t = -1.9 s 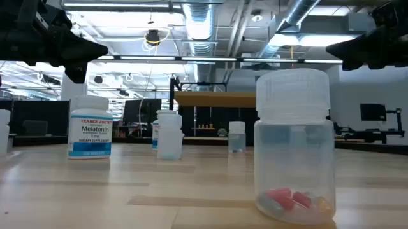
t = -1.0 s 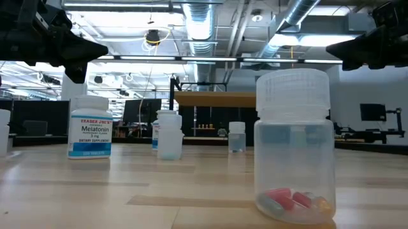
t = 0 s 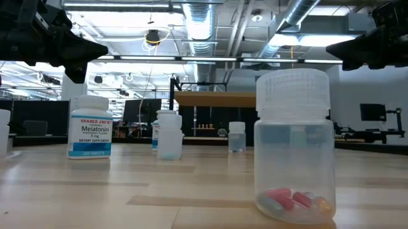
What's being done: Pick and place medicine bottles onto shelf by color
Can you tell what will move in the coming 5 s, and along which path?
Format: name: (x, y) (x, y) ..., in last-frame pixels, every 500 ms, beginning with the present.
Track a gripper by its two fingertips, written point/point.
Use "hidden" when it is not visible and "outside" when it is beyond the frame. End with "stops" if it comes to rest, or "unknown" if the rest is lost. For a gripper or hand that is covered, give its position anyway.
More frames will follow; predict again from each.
robot's left gripper: (107, 53)/(107, 53) (107, 53)/(107, 53) (107, 53)/(107, 53) (110, 55)/(110, 55) (111, 48)/(111, 48) (112, 53)/(110, 45) (109, 30)/(107, 20) (117, 23)/(114, 13) (132, 39)/(131, 31) stops
robot's right gripper: (328, 52)/(325, 53) (328, 52)/(325, 53) (328, 52)/(325, 53) (328, 50)/(325, 52) (329, 26)/(326, 28) (333, 19)/(324, 27) outside/(330, 5) (317, 1)/(313, 12) (305, 44)/(304, 50) (302, 91)/(302, 95) (298, 112)/(294, 116)

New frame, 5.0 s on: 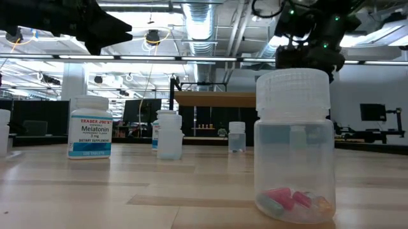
small yellowish bottle: hidden hidden hidden hidden (252, 52) (274, 70) hidden hidden hidden hidden hidden
robot's right gripper: (298, 112)/(294, 116) (298, 131)/(295, 133) (298, 134)/(295, 134) (277, 100)/(276, 103) (252, 46)/(253, 48) (269, 67)/(273, 69) (270, 86)/(274, 88) (268, 85)/(274, 87) (261, 71)/(268, 74) (255, 33)/(257, 43) outside/(275, 9)

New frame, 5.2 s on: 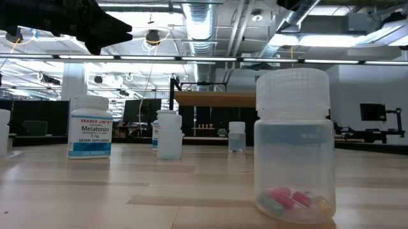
robot's right gripper: outside/(288, 10) (269, 28)/(265, 39) (248, 77)/(246, 82) (242, 105)/(240, 107) (235, 103)/(232, 105) (235, 103)/(232, 106) (236, 112)/(235, 112) (236, 116)/(235, 116) (235, 132)/(235, 129) stops

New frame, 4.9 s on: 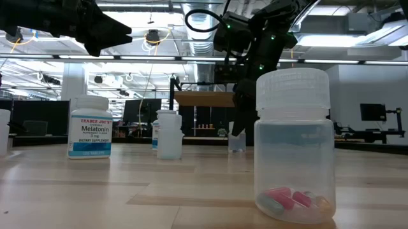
clear bottle with white cap: (237, 137) (240, 114) (250, 58) (274, 57) hidden hidden hidden hidden hidden hidden hidden
robot's right gripper: (234, 134)/(234, 132) (236, 130)/(236, 129) (248, 50)/(246, 55) (271, 48)/(274, 50) (275, 77)/(279, 78) (273, 79)/(277, 81) (275, 80)/(279, 81) (275, 79)/(277, 81) stops

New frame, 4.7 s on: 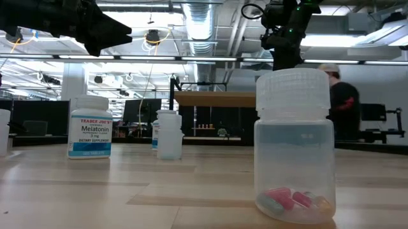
robot's left gripper: (132, 39)/(132, 32) (132, 39)/(132, 33) (132, 40)/(132, 33) (132, 39)/(132, 32) (132, 39)/(132, 32) (131, 45)/(130, 36) (122, 32)/(114, 18) (113, 13)/outside (113, 14)/outside (113, 16)/outside (117, 21)/(105, 5)
robot's right gripper: (272, 78)/(276, 81) (272, 78)/(276, 81) (270, 63)/(275, 66) (292, 42)/(293, 48) (321, 4)/(313, 18) outside outside outside outside outside/(239, 20) (338, 52)/(271, 86)

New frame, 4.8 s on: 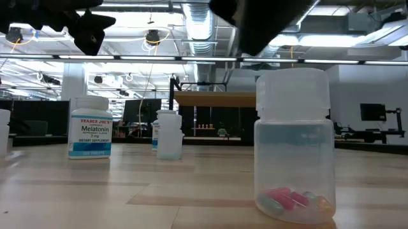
clear bottle with multicolored pills: (295, 146) (275, 146) (256, 146) (248, 146) stops
robot's right gripper: (334, 17)/(264, 66) (322, 52)/(262, 85) (318, 48)/(259, 82) (302, 36)/(245, 77) (295, 60)/(239, 94) (274, 52)/(225, 88) (270, 55)/(228, 87) (256, 54)/(228, 78) (242, 64)/(222, 88) (225, 28)/(202, 75) outside/(229, 57)

